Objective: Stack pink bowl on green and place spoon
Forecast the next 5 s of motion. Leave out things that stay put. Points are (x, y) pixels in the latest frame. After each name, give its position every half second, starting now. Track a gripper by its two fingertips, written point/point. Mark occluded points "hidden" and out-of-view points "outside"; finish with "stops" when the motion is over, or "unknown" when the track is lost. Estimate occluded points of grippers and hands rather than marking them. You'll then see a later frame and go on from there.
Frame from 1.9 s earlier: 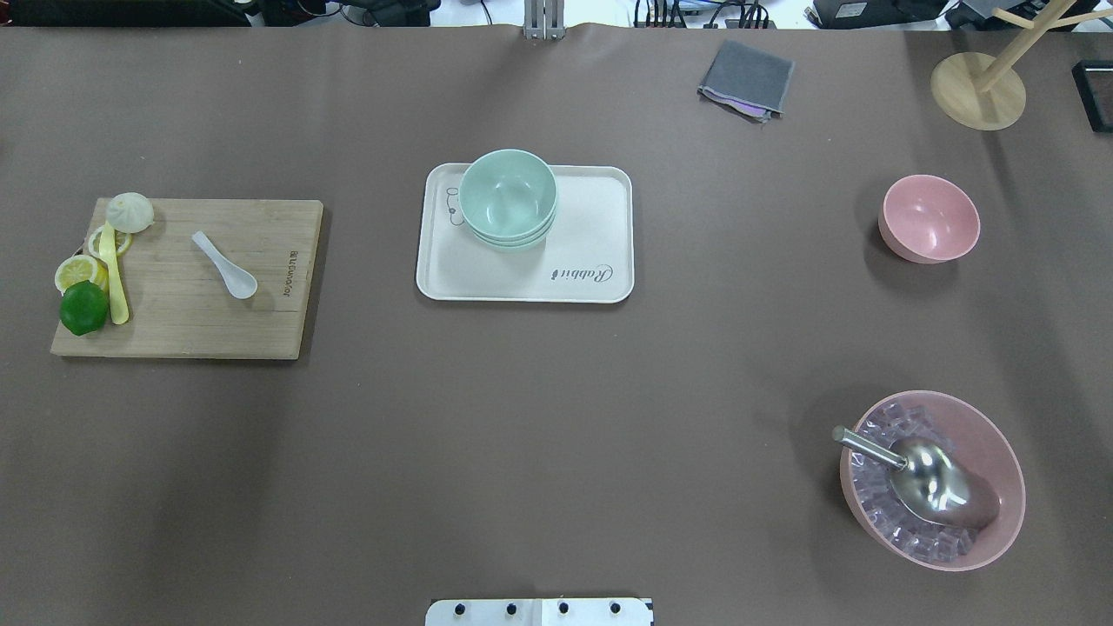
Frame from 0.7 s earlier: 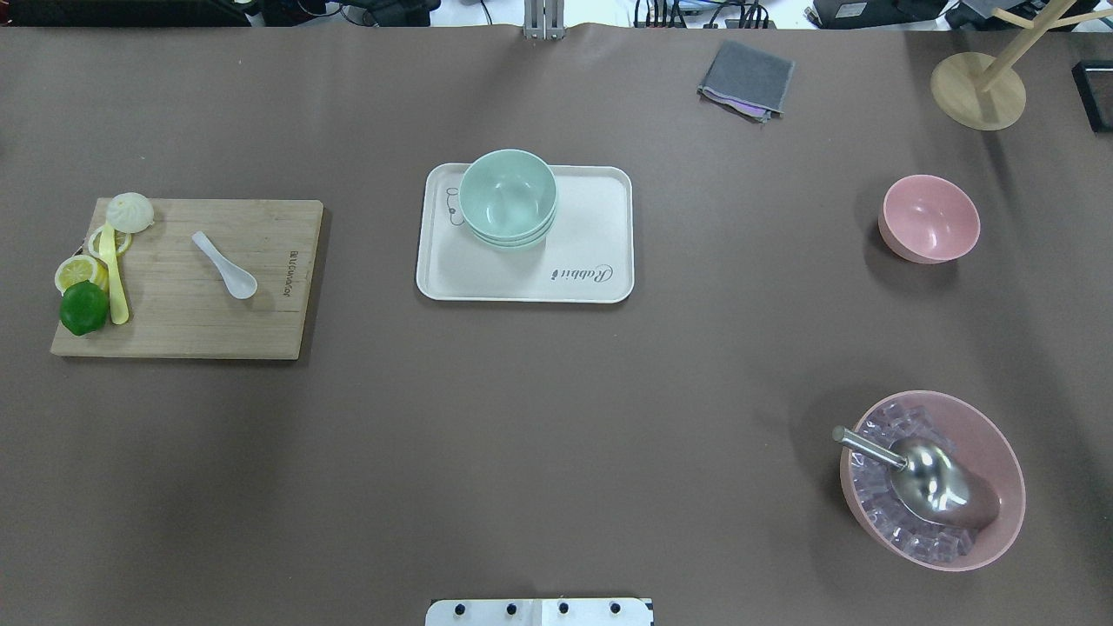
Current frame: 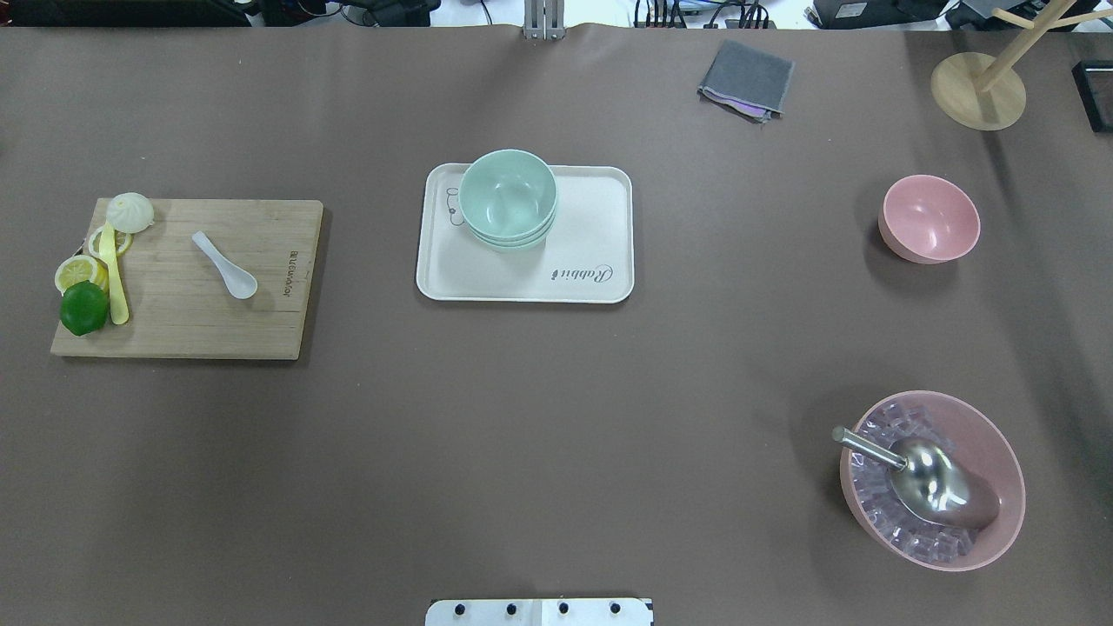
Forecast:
small pink bowl: (929, 219) (929, 219) (929, 219) (929, 219) (913, 206) (885, 184) (857, 162) (693, 145) (565, 141) (530, 164) (505, 183)
robot's right gripper: outside (993, 205)/(1048, 192) (921, 212)/(976, 201) (928, 219)/(983, 212) (948, 222)/(980, 219) (962, 210)/(964, 210) (893, 157)/(895, 157) (719, 145)/(722, 146) (594, 147)/(597, 147) (547, 173)/(549, 174) (552, 191)/(555, 191)

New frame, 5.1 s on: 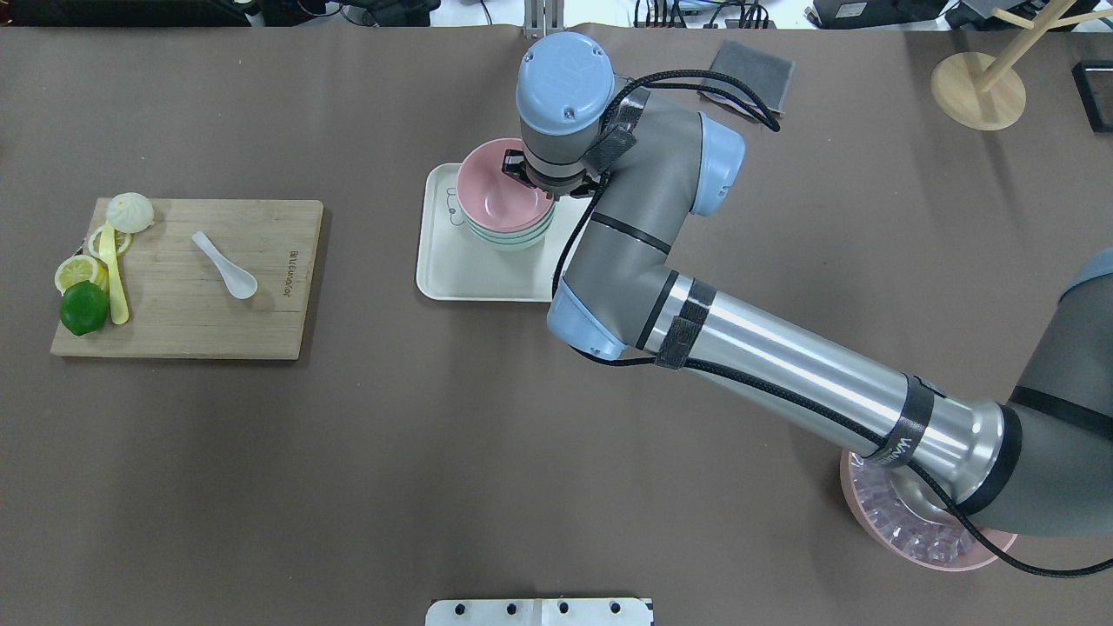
white soup spoon: (228, 268) (228, 268) (228, 268) (228, 268) (228, 268) (227, 269) (224, 272) (222, 275) (224, 274) (260, 247) (335, 190)
robot's left gripper: outside outside outside outside (53, 171)/(123, 153) (147, 228)/(210, 205) (175, 257)/(233, 233) (197, 245)/(215, 237) (200, 243)/(211, 239) (223, 228)/(233, 223) (305, 166)/(313, 158)
robot's right gripper: (553, 193)/(555, 194) (553, 199)/(556, 200) (544, 176)/(586, 186) (667, 143)/(733, 146) (885, 136)/(950, 127) outside outside outside outside outside outside

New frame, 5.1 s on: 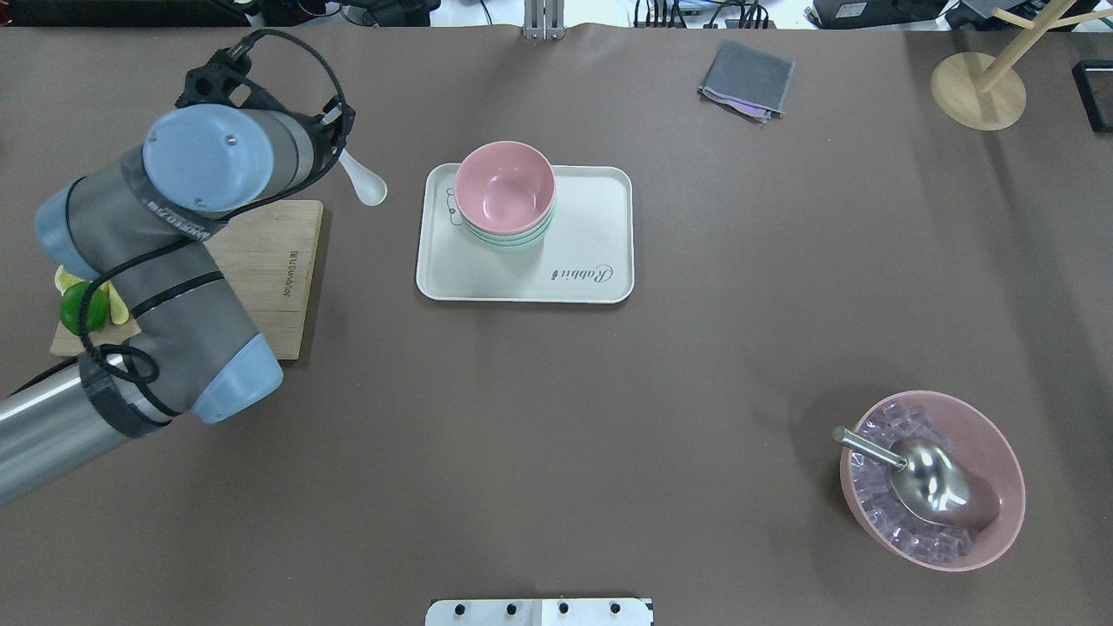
white soup spoon: (356, 174) (446, 151) hidden hidden hidden hidden hidden (494, 181) stops
robot's left gripper: (329, 147)/(337, 138) (412, 118)/(420, 109) (467, 142)/(475, 133) (474, 156)/(482, 147) (479, 165)/(487, 157) (478, 168)/(491, 156) (440, 192)/(494, 153) (316, 209)/(388, 197) (78, 174)/(159, 194) outside outside

